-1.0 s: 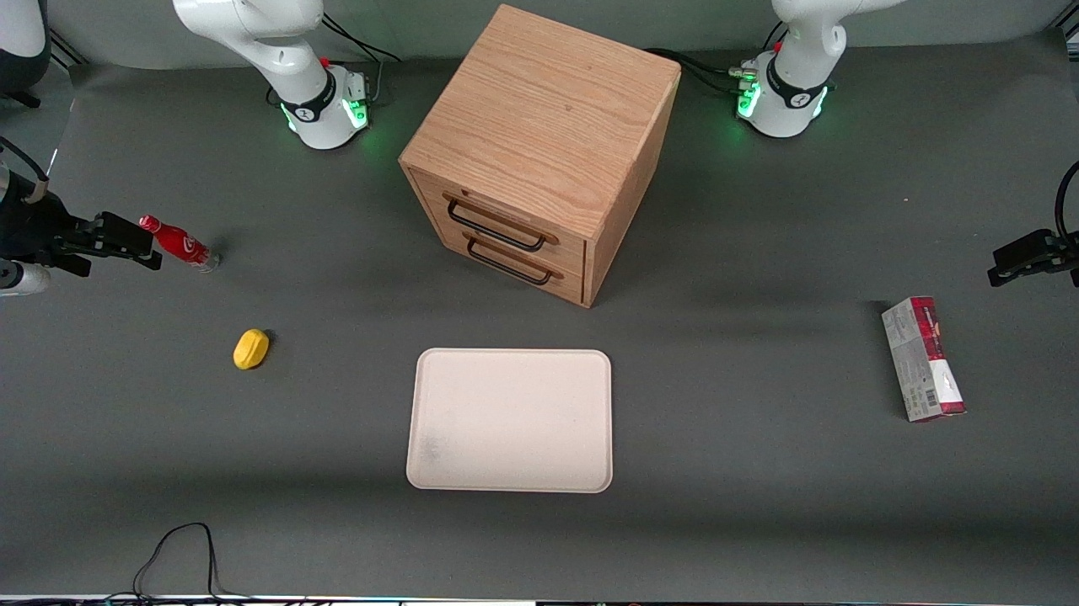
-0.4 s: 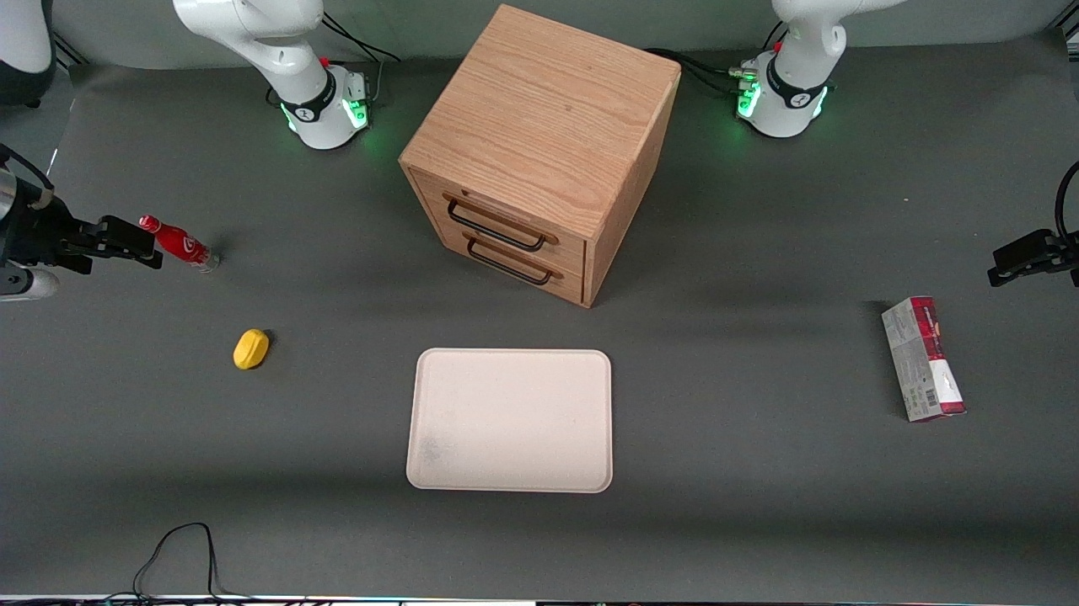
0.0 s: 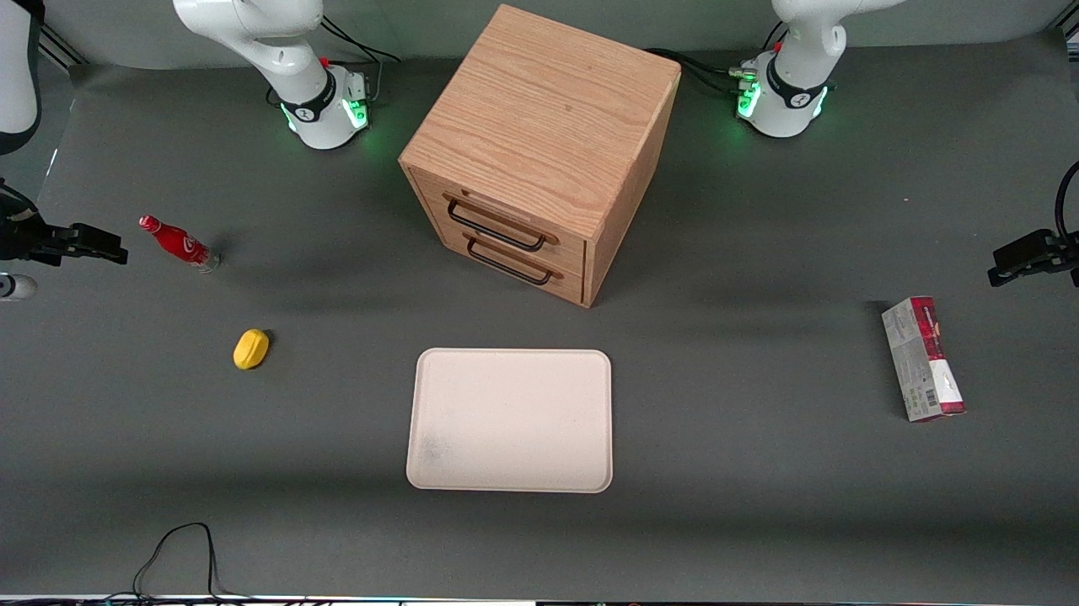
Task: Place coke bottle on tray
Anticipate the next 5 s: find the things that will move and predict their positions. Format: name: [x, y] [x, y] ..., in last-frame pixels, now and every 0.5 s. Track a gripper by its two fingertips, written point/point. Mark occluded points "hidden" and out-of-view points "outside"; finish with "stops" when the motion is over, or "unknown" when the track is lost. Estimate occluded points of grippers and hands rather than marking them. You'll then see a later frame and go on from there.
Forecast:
red coke bottle: [180, 244] [180, 244] [180, 244] [180, 244] [180, 245] [180, 246] [203, 277] [227, 310] [258, 346] [354, 398] [409, 426]
gripper: [64, 260]/[124, 259] [92, 239]/[140, 233] [140, 235]/[181, 228] [131, 229]/[173, 221] [145, 231]/[171, 226] [150, 232]/[165, 229] [121, 254]/[137, 252] [80, 291]/[101, 291] [224, 325]/[244, 326] [348, 389]/[366, 390] [387, 412]/[404, 413]

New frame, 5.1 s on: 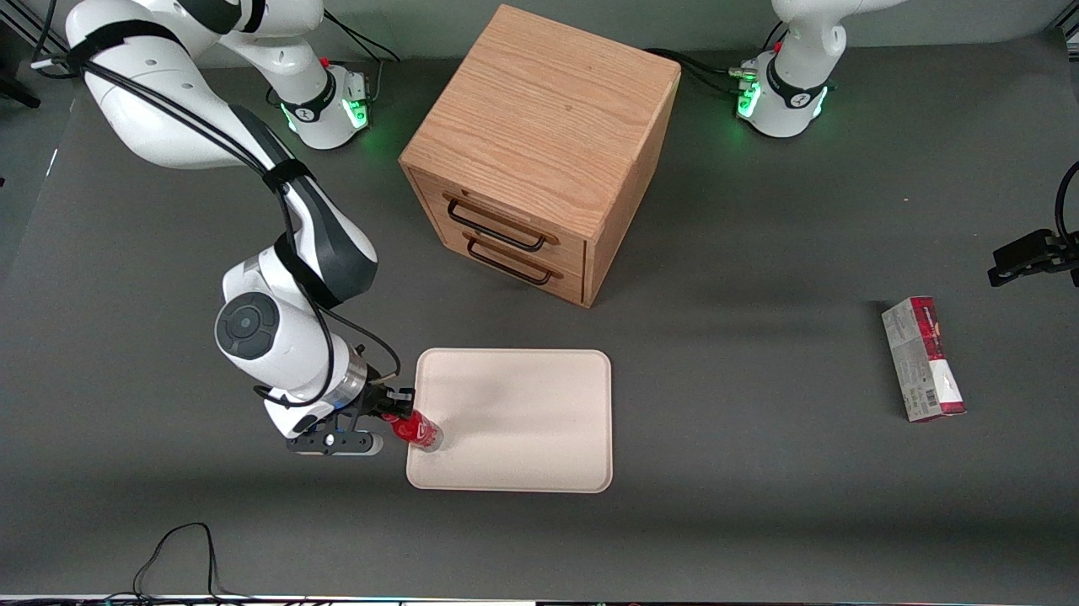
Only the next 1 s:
gripper: [390, 415]/[407, 415] [387, 423]/[414, 423] [364, 430]/[414, 433]

